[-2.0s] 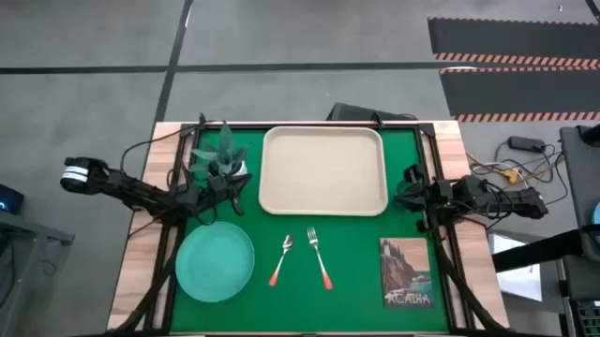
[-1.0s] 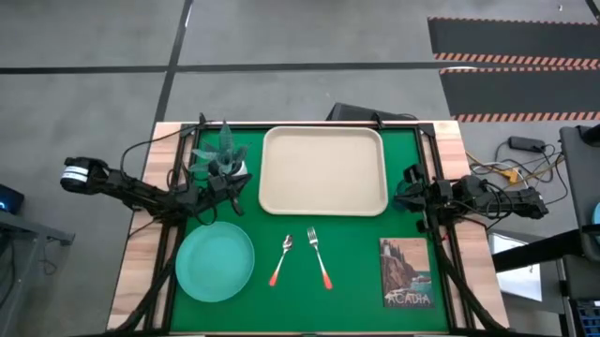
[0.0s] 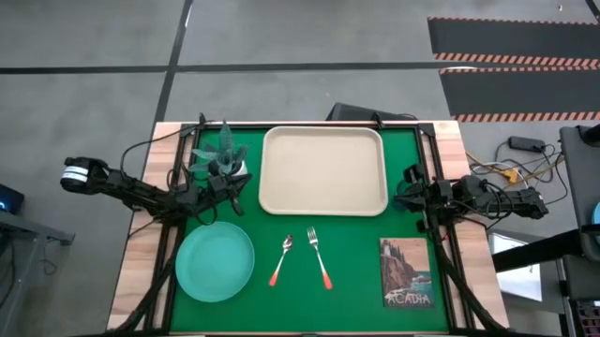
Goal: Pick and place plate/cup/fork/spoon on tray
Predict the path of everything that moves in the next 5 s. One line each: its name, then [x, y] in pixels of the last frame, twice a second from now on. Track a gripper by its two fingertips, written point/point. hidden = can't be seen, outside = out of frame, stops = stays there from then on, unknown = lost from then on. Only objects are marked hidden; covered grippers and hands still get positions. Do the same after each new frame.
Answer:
robot's left gripper: [252, 175]/[252, 175] [252, 175]/[252, 175] [254, 180]/[254, 180] [257, 185]/[257, 185] [260, 185]/[260, 185] [266, 188]/[266, 188] [277, 200]/[277, 200] [285, 221]/[285, 221] [280, 256]/[280, 256] [250, 270]/[250, 270] [248, 280]/[248, 280]
robot's right gripper: [389, 200]/[389, 200] [389, 200]/[389, 200] [389, 200]/[389, 200] [390, 200]/[390, 200] [389, 200]/[389, 200] [388, 202]/[388, 201] [392, 199]/[392, 198] [400, 194]/[400, 194] [410, 187]/[410, 187] [413, 186]/[413, 186] [413, 182]/[413, 182]

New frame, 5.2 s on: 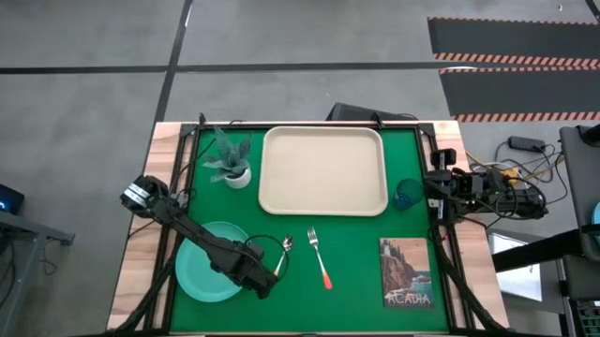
teal plate: [215, 261] [215, 261] [215, 261] [215, 261] [215, 261] [216, 260] [216, 256] [220, 254] [237, 242] [258, 227] [277, 204]
robot's left gripper: [247, 282]/[247, 282] [241, 280]/[249, 285] [245, 276]/[252, 281] [246, 276]/[254, 281] [247, 277]/[251, 280] [248, 278]/[249, 278] [244, 274]/[244, 274] [249, 272]/[249, 272] [255, 268]/[255, 268] [278, 255]/[278, 255] [305, 244]/[305, 244]

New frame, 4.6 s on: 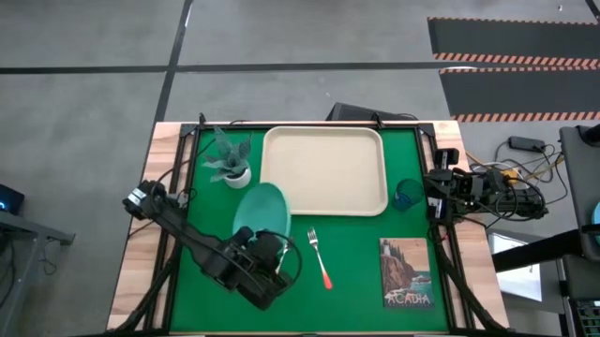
teal plate: [262, 224] [281, 199] [300, 174] [313, 161] [317, 163] [322, 163] [318, 166] [307, 168] [301, 165] stops
robot's left gripper: [280, 254]/[280, 254] [309, 240]/[309, 240] [317, 205]/[317, 205] [323, 194]/[323, 194] [323, 196]/[323, 196] [322, 197]/[322, 197] [304, 200]/[304, 200] [295, 198]/[295, 198] stops

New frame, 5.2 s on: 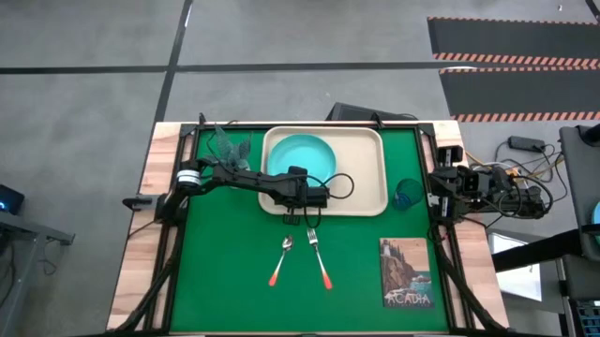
robot's left gripper: [296, 195]/[296, 195] [296, 194]/[296, 196] [294, 193]/[294, 195] [316, 175]/[316, 175] [299, 176]/[299, 176] [311, 175]/[311, 176] [300, 228]/[300, 228] [283, 244]/[283, 244] [267, 230]/[267, 230] [261, 226]/[261, 226] [259, 223]/[259, 223]
robot's right gripper: [418, 177]/[418, 177] [418, 177]/[418, 177] [418, 177]/[418, 177] [419, 176]/[419, 176] [419, 176]/[419, 176] [412, 179]/[412, 179] [401, 185]/[401, 185] [369, 189]/[369, 189] [326, 195]/[326, 195] [301, 200]/[301, 200] [302, 223]/[302, 223]

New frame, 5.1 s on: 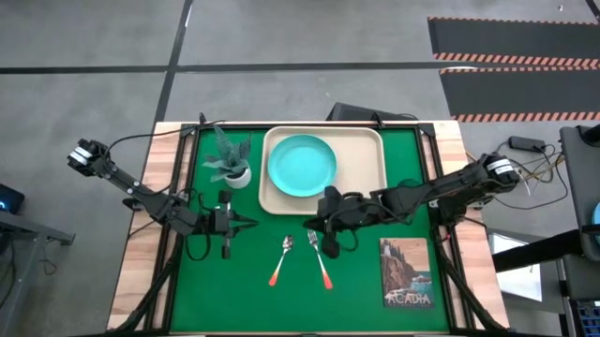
fork with red handle: [320, 257] [320, 257] [320, 257] [320, 257] [320, 257] [320, 257] [320, 257] [322, 256] [324, 242] [331, 196] [340, 179]
robot's right gripper: [304, 224]/[304, 224] [306, 231]/[306, 231] [314, 251]/[314, 251] [320, 253]/[320, 253] [315, 258]/[317, 256] [312, 258]/[320, 251] [315, 254]/[320, 250] [316, 253]/[316, 253] [318, 235]/[319, 235] [325, 188]/[325, 188] [336, 172]/[337, 172]

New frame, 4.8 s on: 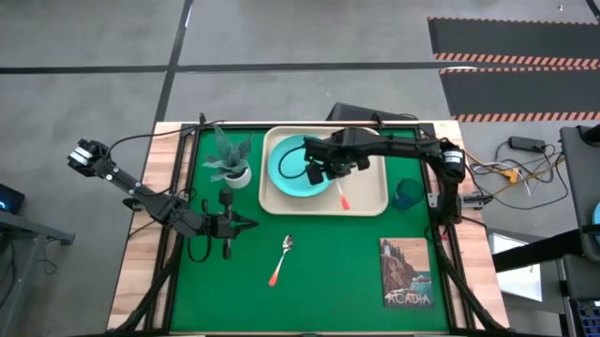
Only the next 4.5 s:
fork with red handle: [337, 180] [345, 178] [353, 168] [356, 167] [358, 166] [362, 167] [367, 171] [372, 175] stops
robot's right gripper: [334, 175]/[334, 175] [341, 171]/[342, 171] [350, 162]/[350, 162] [354, 164]/[354, 164] [355, 162]/[355, 162] [359, 163]/[359, 163] [367, 169]/[367, 169] stops

